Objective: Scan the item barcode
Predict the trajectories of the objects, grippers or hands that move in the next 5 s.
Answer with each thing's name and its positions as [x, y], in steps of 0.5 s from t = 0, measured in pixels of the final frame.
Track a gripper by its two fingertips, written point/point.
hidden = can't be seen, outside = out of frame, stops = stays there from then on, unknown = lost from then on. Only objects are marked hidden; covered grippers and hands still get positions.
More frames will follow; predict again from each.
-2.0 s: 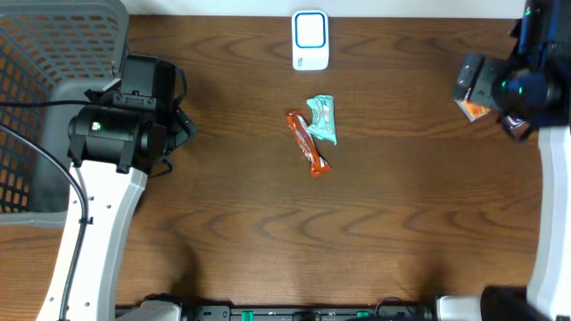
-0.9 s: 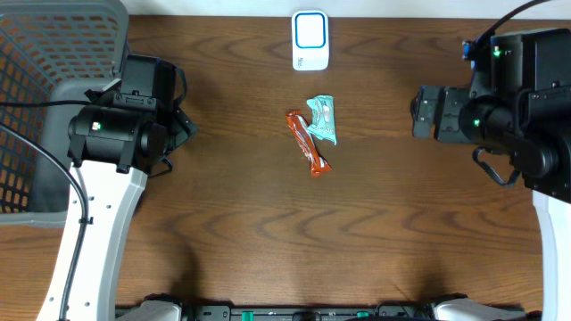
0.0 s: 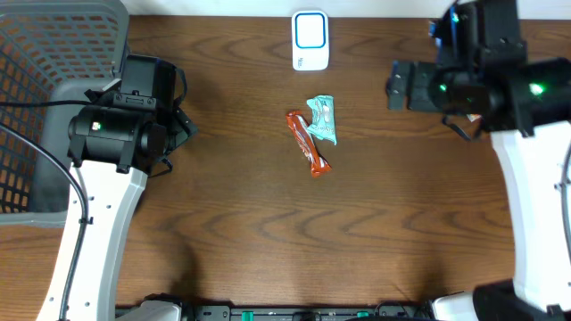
teal snack packet: [322, 119] [322, 119] [322, 119] [322, 119] [322, 122] [322, 131] [320, 139] [309, 121] [305, 20] [310, 12] hidden
right gripper: [389, 87]/[448, 93] [325, 93]/[377, 96] [319, 98]/[365, 101] [313, 104]/[354, 106] [315, 115]/[337, 118] [319, 127]/[326, 130] [321, 133]/[326, 137] [306, 119]/[312, 123] [302, 25]/[309, 25] [306, 16]/[313, 16] [367, 40]/[389, 41]

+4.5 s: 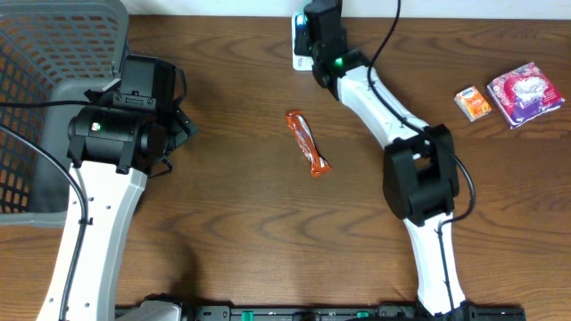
teal snack packet: [310, 12] hidden hidden hidden [478, 65] stops
red-orange candy bar: [307, 143] [307, 143] [307, 143] [307, 143] [307, 143] [307, 143] hidden hidden hidden hidden [368, 164]
right gripper: [306, 16]/[313, 16] [367, 40]/[389, 41] [429, 64]/[464, 67] [417, 72]/[464, 77] [330, 114]/[380, 115] [289, 152]/[331, 138] [293, 161]/[324, 141] [308, 163]/[333, 149] [337, 159]/[362, 154] [365, 156]/[391, 160] [371, 153]/[402, 156]

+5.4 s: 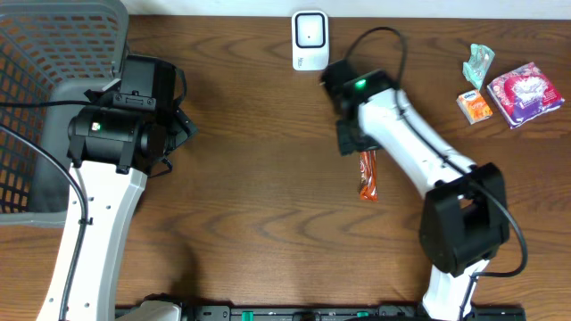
red-orange candy bar: [368, 164] [368, 164] [370, 164] [365, 155] [351, 139] [348, 164] [368, 166] [368, 166] [368, 166] [351, 111] [333, 63]
right gripper: [346, 150]/[387, 141] [343, 171]/[378, 158] [354, 174]/[376, 164] [357, 158]/[368, 156] [346, 136]/[354, 138] [343, 160]/[350, 165] [377, 146]/[408, 156] [361, 149]/[398, 150] [358, 159]/[381, 157] [345, 109]/[357, 108] [328, 63]/[338, 65]

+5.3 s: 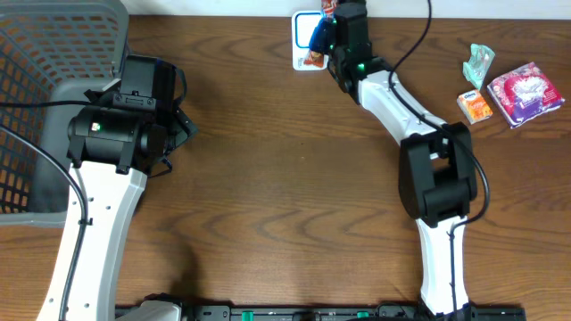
red-orange candy bar: [321, 32] [381, 37] [478, 79] [478, 85] stops
right gripper: [316, 34]/[325, 37] [376, 36]/[386, 37] [475, 69]/[484, 73] [463, 71]/[506, 80] [478, 91]/[527, 112] [460, 188]/[516, 201] [458, 227]/[519, 232] [439, 214]/[498, 215] [420, 198]/[476, 195] [402, 193]/[456, 190] [408, 183]/[461, 181]

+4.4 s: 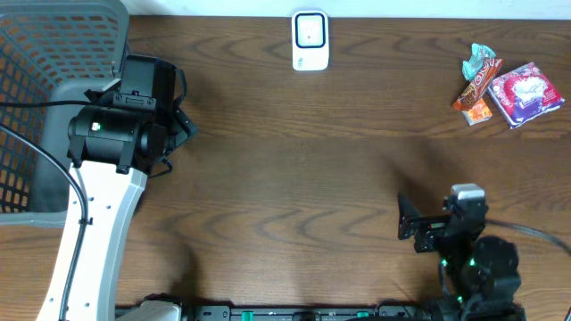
left gripper: [143, 96]/[189, 132] [143, 96]/[189, 132] [143, 96]/[189, 132] [143, 96]/[189, 132] [143, 96]/[189, 132] [143, 96]/[189, 132] [143, 97]/[189, 133] [143, 98]/[189, 133] [146, 106]/[194, 136] [160, 129]/[216, 145] [166, 179]/[217, 190]
right gripper: [401, 194]/[455, 191] [407, 185]/[460, 182] [411, 182]/[464, 180] stops

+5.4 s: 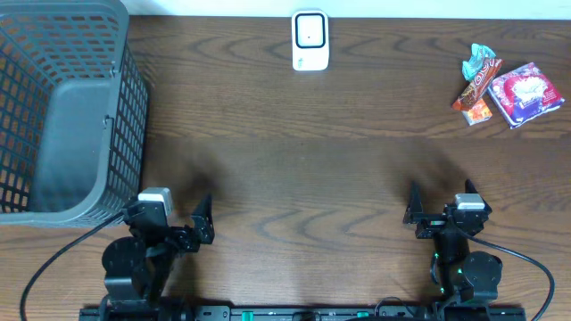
left gripper: [161, 188]/[209, 194] [158, 184]/[207, 188] [155, 180]/[205, 182] [152, 179]/[201, 181] [144, 180]/[194, 180] stops

